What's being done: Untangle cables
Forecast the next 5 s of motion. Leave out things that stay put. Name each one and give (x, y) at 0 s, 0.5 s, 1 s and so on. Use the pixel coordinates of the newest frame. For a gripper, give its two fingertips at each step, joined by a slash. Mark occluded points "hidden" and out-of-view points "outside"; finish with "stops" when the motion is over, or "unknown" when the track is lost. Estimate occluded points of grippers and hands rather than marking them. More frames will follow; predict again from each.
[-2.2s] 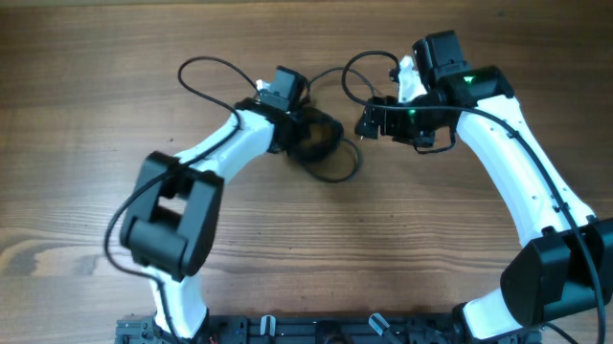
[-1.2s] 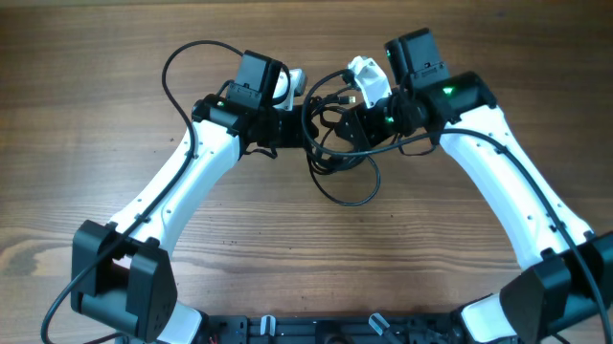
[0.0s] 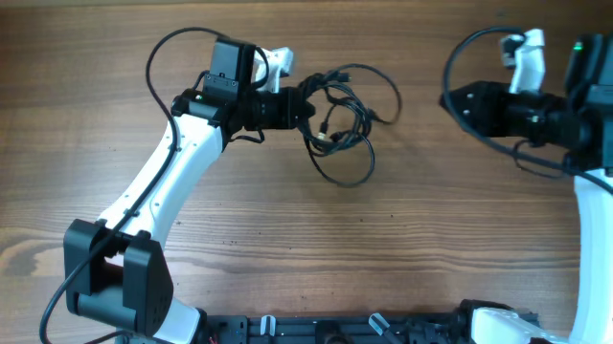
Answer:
tangled black cable bundle: (343, 120) (367, 138) (387, 153) (387, 151) (386, 149) (380, 145) (390, 147) (388, 161) (373, 173) (388, 181) (404, 188)
robot's left gripper: (313, 111)/(313, 111) (368, 128)/(368, 128) (368, 127)/(369, 129) (367, 127)/(369, 128) (366, 125)/(370, 130) (365, 125)/(371, 131) (357, 123)/(366, 129) (372, 110)/(388, 121) (338, 137)/(362, 136) (326, 152)/(341, 150) (354, 179)/(368, 177)
robot's right gripper: (437, 100)/(457, 100) (404, 103)/(426, 100) (405, 104)/(417, 104) (411, 104)/(412, 104) (411, 106)/(411, 106) (404, 110)/(404, 110) (405, 113)/(405, 113) (405, 114)/(405, 114) (408, 115)/(415, 115) (407, 114)/(421, 115) (407, 114)/(421, 115)

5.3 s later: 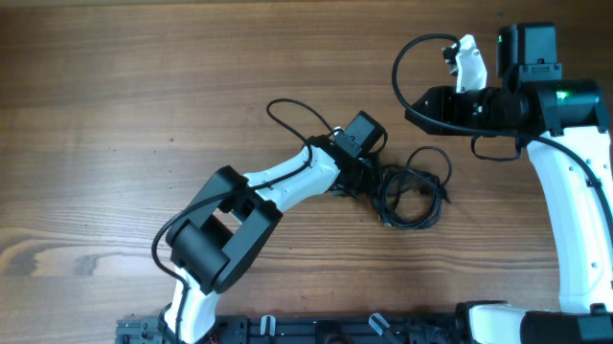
tangled black cable bundle: (413, 193) (360, 170) (300, 165) (297, 165) (294, 164) (308, 157) (347, 141) (346, 145) (335, 148) (333, 148) (347, 146)
robot's left gripper: (371, 185)/(376, 184) (368, 112)/(368, 112) (325, 97)/(335, 97) (267, 129)/(284, 124) (264, 139)/(276, 133) (287, 118)/(288, 117) (349, 103)/(349, 103) (349, 106)/(349, 106) (346, 107)/(346, 107) (329, 106)/(329, 106) (344, 101)/(345, 101)
robot's right gripper: (407, 114)/(421, 115) (407, 115)/(421, 116) (403, 112)/(417, 112) (400, 111)/(420, 112) (398, 111)/(418, 113) (393, 107)/(407, 108) (377, 115)/(389, 109) (364, 127)/(374, 122) (355, 126)/(357, 126) (375, 113)/(376, 113) (364, 129)/(385, 124)

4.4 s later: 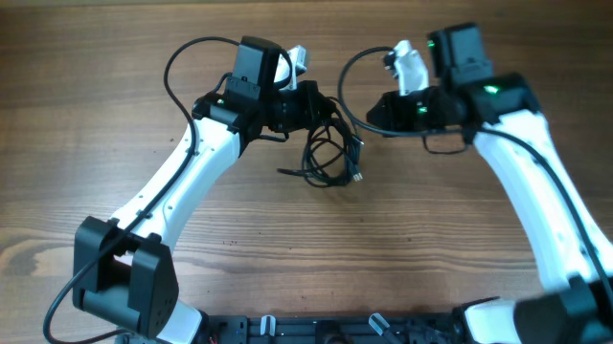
tangled black cable bundle: (329, 149) (347, 146) (347, 146) (358, 143) (357, 140) (373, 134) (367, 137) (360, 141) (362, 146) (364, 151) (365, 153)
robot's left gripper: (331, 107)/(331, 107) (344, 101)/(344, 101) (345, 101)/(345, 101) (344, 101)/(344, 101) (356, 106)/(357, 106) (393, 135)/(399, 136) (362, 128)/(374, 128) (327, 114)/(353, 107) (326, 119)/(369, 111) (326, 118)/(359, 126) (344, 127)/(367, 137)
robot's right gripper: (371, 116)/(371, 116) (364, 125)/(385, 120) (362, 131)/(364, 130) (389, 122)/(390, 121) (391, 118)/(392, 117) (386, 112)/(388, 112) (385, 117)/(387, 117) (387, 133)/(388, 133) (386, 130)/(387, 130) stops

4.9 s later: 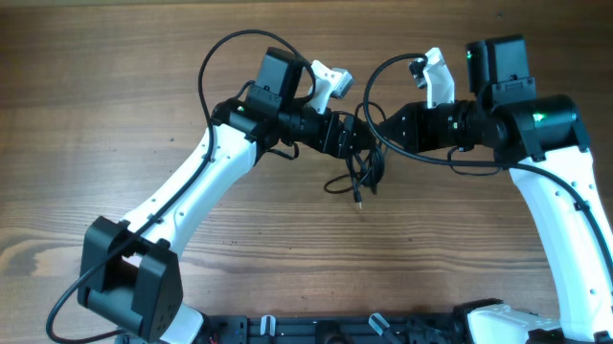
tangled black cable bundle: (365, 155) (365, 148) (366, 141) (366, 135) (370, 140) (382, 143) (381, 150) (406, 144) (409, 145) (412, 145) (416, 145)
robot's left gripper: (346, 128)/(372, 140) (350, 129)/(350, 129) (368, 118)/(368, 118) (365, 101)/(365, 101) (368, 101)/(368, 101) (343, 113)/(344, 113) (297, 118)/(298, 118) (322, 106)/(333, 111) (381, 99)/(398, 111) (400, 96)/(419, 111) (397, 91)/(421, 103)
robot's right gripper: (383, 129)/(384, 129) (385, 131)/(387, 131) (378, 125)/(380, 125) (363, 111)/(388, 117) (369, 127)/(382, 128) (384, 131)/(386, 131) (401, 136)/(403, 136) (422, 129)/(424, 129) (422, 130)/(424, 131) (421, 132)/(423, 133) (409, 137)/(414, 138)

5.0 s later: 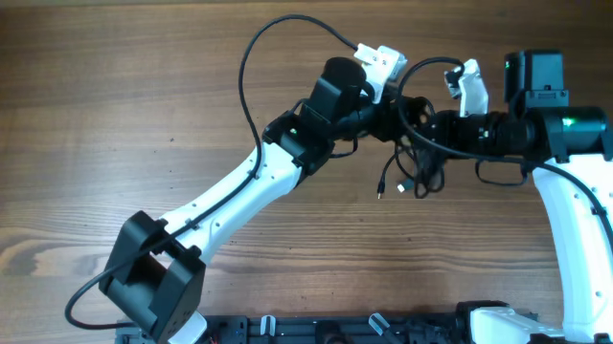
tangled black cable bundle: (416, 145) (393, 153) (376, 159) (379, 159) (381, 160) (374, 158) (372, 146) (341, 118) (353, 101) (364, 84) (371, 97)
robot's left gripper: (397, 91)/(421, 103) (343, 97)/(348, 97) (348, 117)/(381, 120) (370, 135)/(371, 136) (374, 136)/(374, 136) (363, 134)/(363, 135) (357, 120)/(358, 121) (312, 99)/(313, 98) (331, 89)/(332, 89) (346, 56)/(347, 56) (355, 69)/(356, 70)
robot's right gripper: (409, 137)/(414, 138) (394, 141)/(405, 141) (421, 124)/(447, 131) (414, 123)/(439, 127) (396, 121)/(414, 117) (392, 122)/(403, 119) (388, 120)/(389, 120) (401, 137)/(402, 137) (444, 127)/(445, 127) (424, 121)/(445, 124) (414, 92)/(434, 91)

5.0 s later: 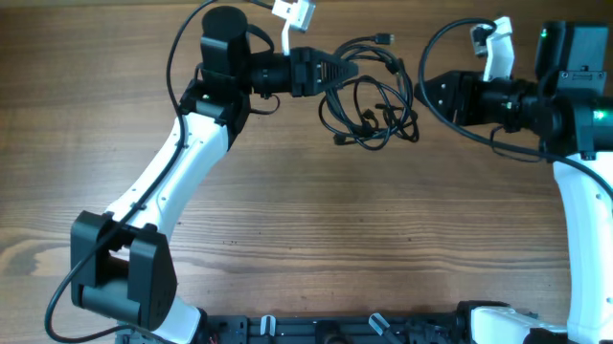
tangled black cable bundle: (371, 97) (367, 99) (363, 98) (377, 111) (393, 114) (380, 102) (368, 93) (366, 120) (326, 166) (299, 189) (299, 189)
robot's left gripper: (355, 69)/(356, 70) (355, 75)/(356, 75) (355, 76)/(355, 75) (336, 102)/(337, 101) (344, 101)/(345, 101) (349, 66)/(349, 66) (314, 60)/(314, 60) (321, 64)/(322, 64) (304, 127)/(346, 127) (275, 149)/(301, 150) (281, 175)/(300, 176)
robot's right gripper: (414, 92)/(434, 91) (374, 104)/(391, 96) (371, 109)/(372, 108) (425, 105)/(426, 105) (474, 123)/(475, 124) (470, 118)/(471, 119) (472, 109)/(473, 110) (475, 111)/(495, 121) (468, 110)/(488, 118) stops

